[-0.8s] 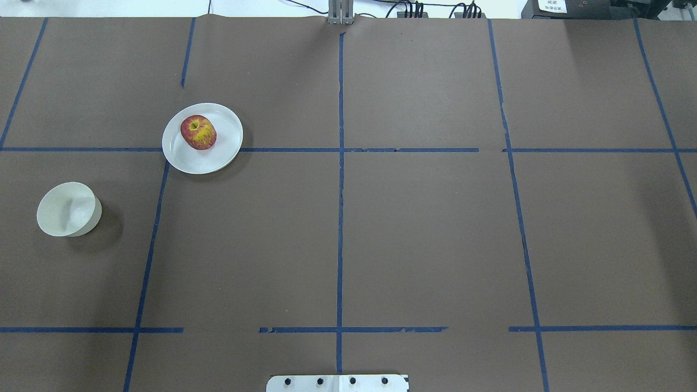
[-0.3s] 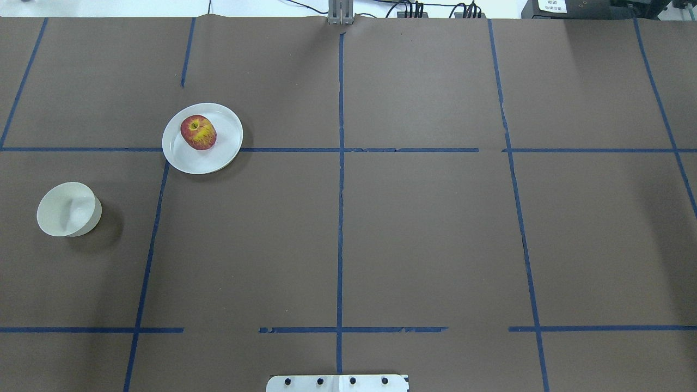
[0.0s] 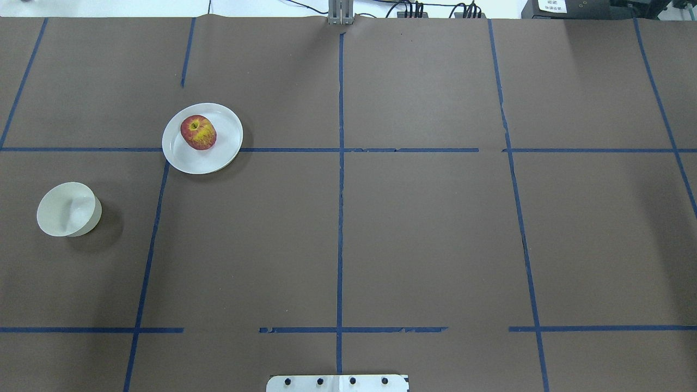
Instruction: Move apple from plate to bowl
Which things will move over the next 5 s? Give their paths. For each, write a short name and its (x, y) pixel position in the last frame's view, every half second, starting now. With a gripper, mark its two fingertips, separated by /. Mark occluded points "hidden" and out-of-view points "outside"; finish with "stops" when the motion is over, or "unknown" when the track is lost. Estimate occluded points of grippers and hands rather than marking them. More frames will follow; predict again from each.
red and yellow apple: (198, 132) (198, 132) (198, 132) (198, 132) (198, 132) (198, 132) (198, 132) (183, 117) (154, 104) (72, 133) (43, 166)
robot's left gripper: outside outside (61, 94)/(104, 96) (155, 116)/(197, 116) (170, 124)/(210, 122) (176, 131)/(214, 129) (181, 139)/(218, 137) (185, 137)/(213, 135) (144, 109)/(173, 107) (60, 134)/(92, 137) (20, 171)/(52, 172)

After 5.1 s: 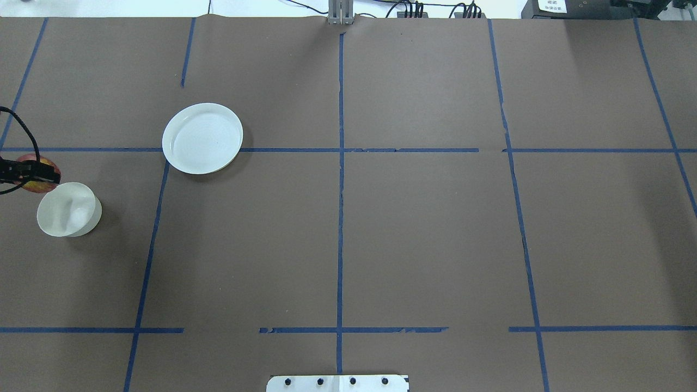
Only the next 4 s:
red and yellow apple: (38, 173) (50, 182) (62, 192) (73, 201) stops
robot's left gripper: (25, 179)/(57, 178) (48, 200)/(78, 199) (51, 206)/(83, 205) (47, 205)/(87, 204) outside/(30, 174) outside outside outside outside

